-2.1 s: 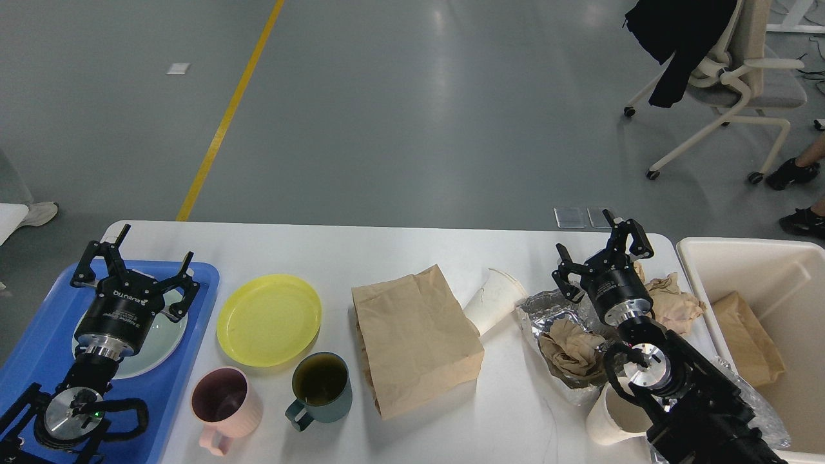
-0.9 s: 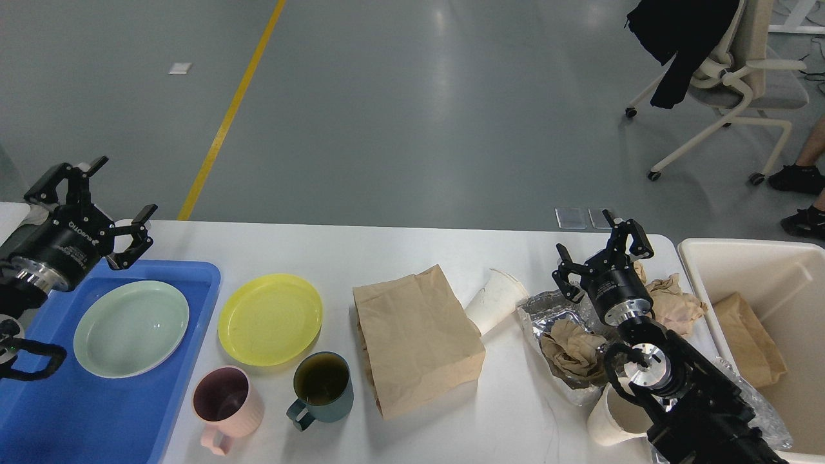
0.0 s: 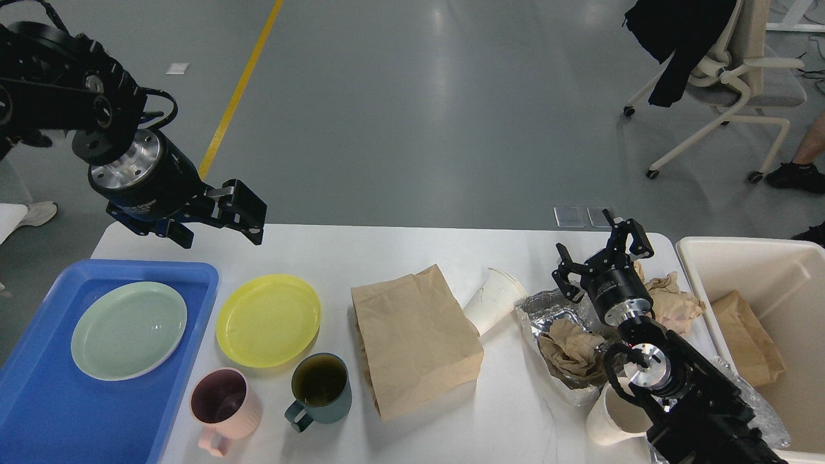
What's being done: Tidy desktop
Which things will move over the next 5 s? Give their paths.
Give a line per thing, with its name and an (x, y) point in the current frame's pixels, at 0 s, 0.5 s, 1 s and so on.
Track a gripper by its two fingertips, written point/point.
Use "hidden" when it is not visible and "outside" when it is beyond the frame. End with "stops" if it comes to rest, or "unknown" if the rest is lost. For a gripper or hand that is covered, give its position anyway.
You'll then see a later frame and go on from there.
pink mug: (226, 407) (226, 407) (226, 407) (226, 407) (226, 407) (225, 408) (225, 408) (193, 367) (95, 330) (7, 377) (9, 401)
robot's left gripper: (260, 238)/(195, 241) (263, 263)/(180, 267) (226, 317)/(158, 332) (200, 409)/(142, 425) (224, 396)/(172, 411) (221, 412)/(209, 415) (204, 420)/(204, 420) (161, 362)/(161, 362) (73, 332)/(73, 332) outside outside

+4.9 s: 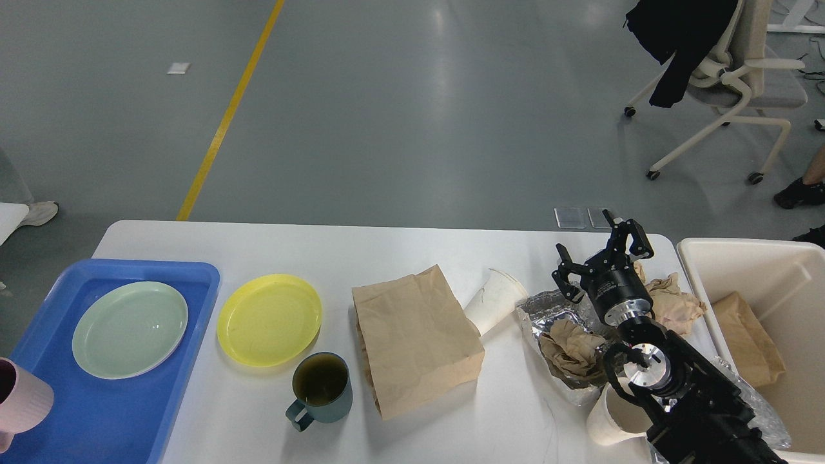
pink mug: (8, 400) (17, 407) (30, 402) stops
dark teal mug: (320, 389) (320, 389) (320, 389) (320, 389) (320, 389) (320, 389) (320, 389) (320, 389) (314, 392) (298, 381) (238, 339)
robot's left gripper: outside outside (16, 398)/outside (22, 337)/outside (210, 271)/(149, 280) (265, 307)/(200, 318) (312, 373)/(261, 381) (317, 404)/(292, 406) (298, 403)/(298, 403) (276, 378)/(276, 378) (209, 335)/(209, 335)

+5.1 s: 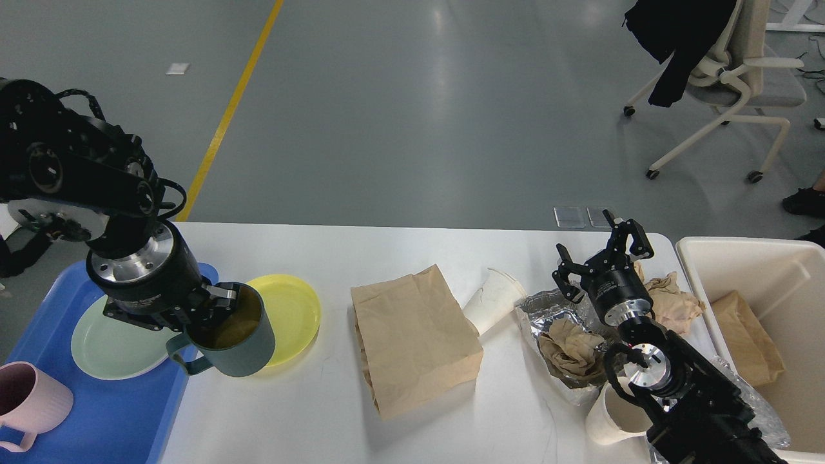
dark teal mug: (228, 331) (147, 360) (95, 406) (97, 414) (106, 420) stops
robot's left gripper: (194, 333)/(194, 333) (65, 363)/(65, 363) (62, 424)/(62, 424) (93, 420)/(40, 437) (84, 425)/(24, 444) (84, 304)/(16, 316) (196, 251)/(127, 261) (219, 257)/(143, 271) (226, 279)/(179, 315) (250, 329)/(220, 373) (245, 343)/(223, 375)

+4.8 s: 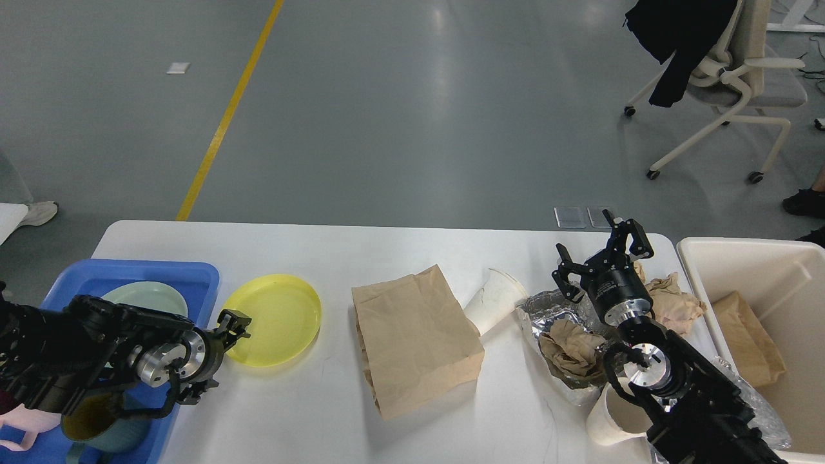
yellow plate: (269, 321) (269, 321) (270, 325) (266, 315) (254, 271) (215, 260) (136, 298) (116, 312) (117, 319) (129, 326) (129, 328)
robot's left gripper: (245, 341)/(220, 379) (245, 349)/(236, 363) (237, 365)/(237, 365) (243, 362)/(243, 362) (206, 304)/(206, 304) (153, 282)/(153, 282) (52, 331)/(52, 331) (66, 354)/(66, 354) (73, 351)/(57, 366) (84, 307)/(40, 350) (146, 209)/(156, 259)

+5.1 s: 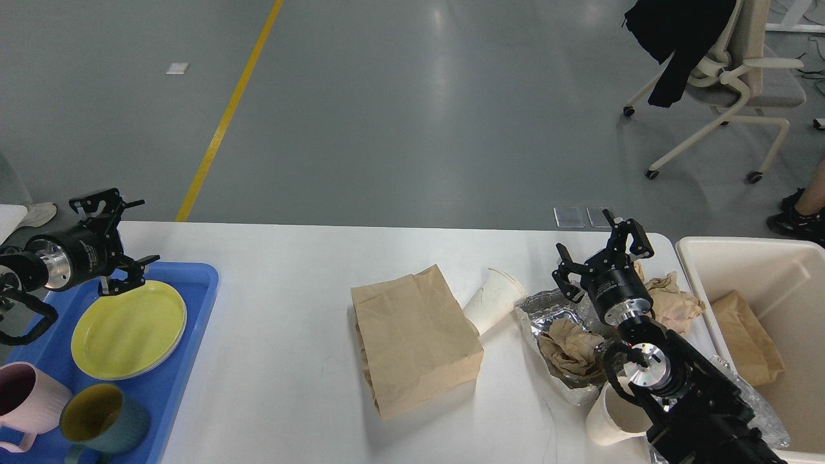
robot's left gripper: (139, 194)/(164, 242) (122, 205)/(183, 229) (140, 238)/(198, 260) (139, 229)/(197, 248) (141, 222)/(201, 238) (150, 226)/(208, 244) stops
robot's right gripper: (600, 206)/(558, 238) (600, 206)/(558, 238) (600, 206)/(558, 238) (600, 206)/(558, 238) (600, 207)/(558, 238) (600, 207)/(558, 238) (600, 207)/(558, 238) (598, 206)/(556, 238) (620, 205)/(578, 237) (612, 211)/(572, 244) (607, 212)/(569, 248)

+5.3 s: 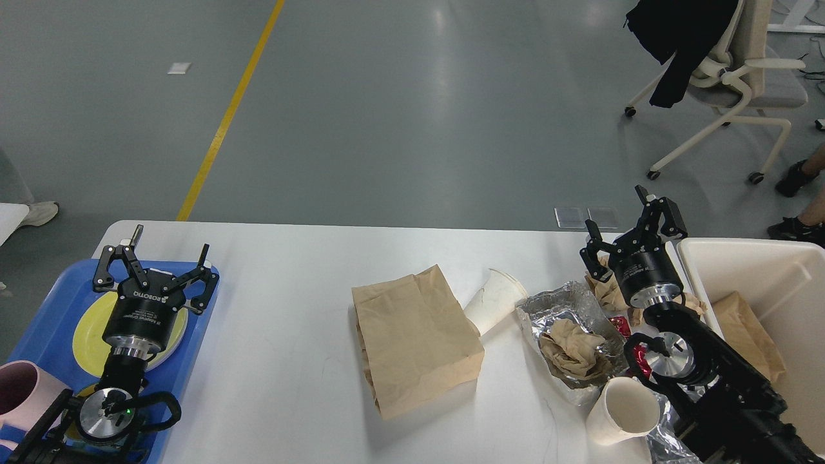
large brown paper bag: (416, 340) (416, 340) (416, 340) (416, 340) (416, 340) (416, 340) (416, 340) (416, 340) (420, 343) (432, 358) (441, 371)
robot's right gripper: (636, 179)/(591, 212) (643, 158)/(612, 202) (554, 187)/(587, 221) (472, 199)/(530, 195) (573, 229)/(648, 203) (559, 275)/(633, 261) (515, 299)/(582, 293) (449, 310)/(501, 313) (442, 328)/(482, 328) (448, 353)/(480, 351) (464, 369)/(464, 369)

